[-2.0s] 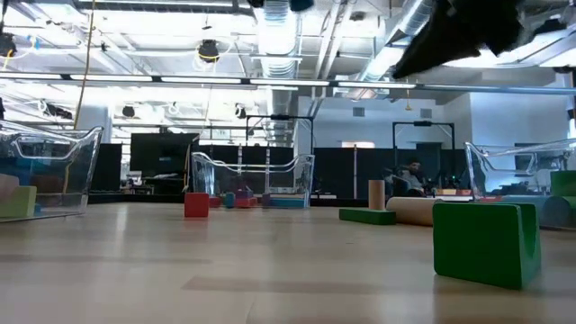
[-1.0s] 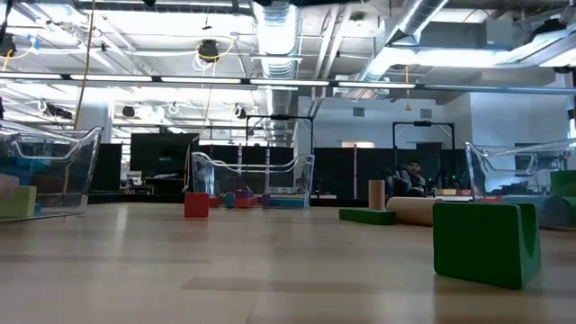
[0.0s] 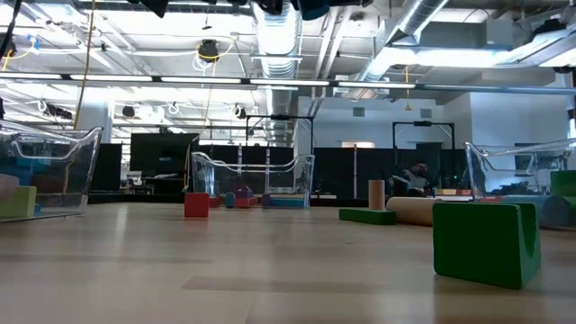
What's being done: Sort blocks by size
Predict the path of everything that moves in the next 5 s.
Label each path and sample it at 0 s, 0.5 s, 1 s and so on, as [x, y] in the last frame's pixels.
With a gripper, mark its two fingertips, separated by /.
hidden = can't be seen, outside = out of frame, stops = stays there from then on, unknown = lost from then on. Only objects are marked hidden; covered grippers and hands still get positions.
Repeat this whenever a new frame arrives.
blue block: [312, 5] [322, 21] [371, 43] [477, 61] [538, 101] hidden hidden hidden hidden hidden hidden
robot's left gripper: outside outside outside [239, 53]/[219, 38] [221, 47]/[195, 29] [216, 43]/[189, 24] [216, 44]/[189, 26] [215, 46]/[188, 27] [209, 77]/[182, 62] [217, 83]/[192, 69] [224, 76]/[200, 62]
robot's right gripper: outside/[294, 7] [301, 22]/[304, 27] [360, 63]/[358, 65] [470, 81]/[465, 81] [574, 105]/[567, 100] outside outside outside [493, 95]/[489, 94] [373, 94]/[378, 101] [356, 174]/[362, 168]

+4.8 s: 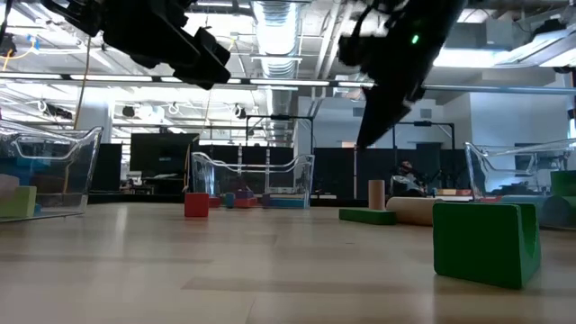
robot's left gripper: [222, 76]/[198, 61] [226, 77]/[202, 64] [226, 78]/[202, 65] [225, 78]/[202, 65] [225, 78]/[202, 65] [225, 78]/[202, 65] [225, 78]/[202, 65] [225, 79]/[202, 66] [227, 80]/[205, 68] stops
robot's right gripper: [358, 148]/[364, 145] [348, 188]/[355, 182] [347, 205]/[355, 198] [347, 206]/[356, 200] [348, 206]/[356, 200] [319, 191]/[325, 186] [351, 172]/[356, 168] [373, 184]/[376, 178] [358, 182]/[364, 178] [360, 194]/[365, 190] [362, 215]/[368, 208]

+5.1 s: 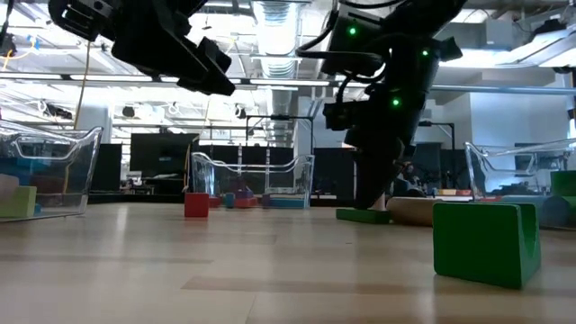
robot's left gripper: [228, 88]/[205, 77] [236, 135]/[215, 129] [240, 129]/[219, 122] [243, 125]/[222, 118] [243, 125]/[223, 118] [245, 122]/[225, 115] stops
robot's right gripper: [361, 218]/[368, 211] [356, 219]/[362, 213] [355, 213]/[361, 208] [346, 209]/[354, 206] [339, 206]/[351, 205] [341, 214]/[353, 212] [348, 216]/[352, 208] [355, 211]/[352, 199] [343, 191]/[351, 187] [357, 232]/[364, 220] [359, 231]/[361, 225]

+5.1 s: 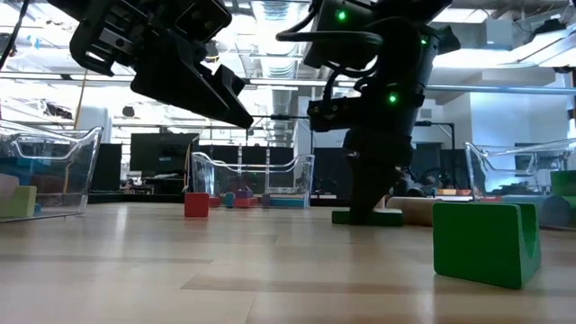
flat green rectangular block: [367, 218] [339, 184] [304, 136] [292, 113] [286, 96] [277, 78] [260, 52] [258, 28] [258, 36] [254, 51] [249, 63]
robot's left gripper: [246, 121]/[226, 114] [255, 104]/[234, 97] [258, 66]/[232, 76] [258, 52]/[236, 71] [253, 46]/[229, 65] [246, 35]/[220, 55] [253, 9]/[228, 31] [251, 9]/[238, 20] [247, 13]/[240, 19] [254, 58]/[249, 63] [254, 59]/[253, 62]
robot's right gripper: [357, 229]/[359, 223] [324, 193]/[324, 190] [292, 141]/[290, 145] [269, 88]/[265, 103] [268, 82]/[263, 98] [260, 60]/[254, 80] [243, 35]/[238, 58] outside/[234, 22] [251, 4]/[245, 31] [298, 77]/[294, 96] [344, 146]/[341, 147]

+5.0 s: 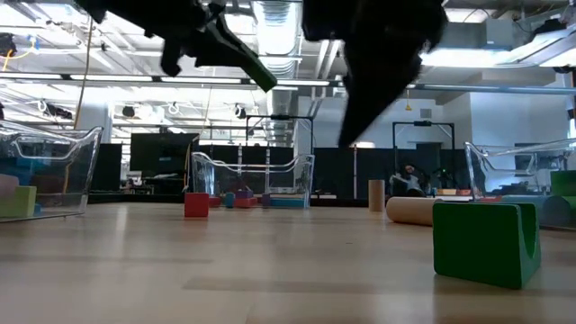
flat green rectangular block: [249, 63] [248, 104] [256, 148] [253, 183] hidden hidden hidden hidden hidden hidden hidden
robot's left gripper: [254, 59]/[253, 62] [248, 98]/[249, 99] [257, 141]/[258, 140] [254, 150]/[257, 149] [258, 147]/[262, 145] [273, 124]/[275, 119] [276, 101]/[273, 93] [273, 88]/[261, 79] [271, 90]/[258, 81] stops
robot's right gripper: [344, 146]/[341, 147] [353, 156]/[353, 154] [347, 156]/[349, 154] [345, 155]/[347, 152] [346, 155]/[347, 152] [352, 158]/[352, 154] [383, 161]/[380, 151] [428, 157]/[428, 148] [424, 199]/[428, 192] [411, 199]/[417, 194] [400, 216]/[407, 210]

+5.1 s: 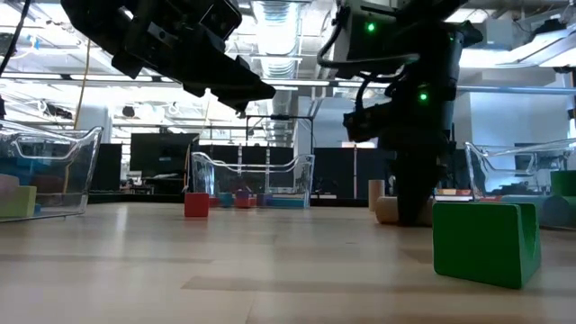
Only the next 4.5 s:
large plain wooden cylinder: [408, 212] [403, 204] [374, 178] [314, 115] [289, 72] [283, 63] [271, 42] [262, 24] stops
robot's left gripper: [269, 92]/[256, 83] [269, 92]/[256, 83] [272, 96]/[261, 88] [262, 72]/[242, 76] [256, 38]/[234, 48] [263, 23]/[236, 39] [264, 22]/[226, 44] outside/[241, 19] [263, 2]/[246, 18] [263, 1]/[246, 16]
robot's right gripper: [407, 228]/[411, 219] [413, 230]/[415, 224] [373, 195]/[373, 194] [308, 120]/[308, 132] [285, 74]/[284, 94] [280, 68]/[279, 90] [269, 45]/[268, 70] [255, 20]/[255, 48] [255, 19]/[255, 46] [266, 21]/[263, 57]

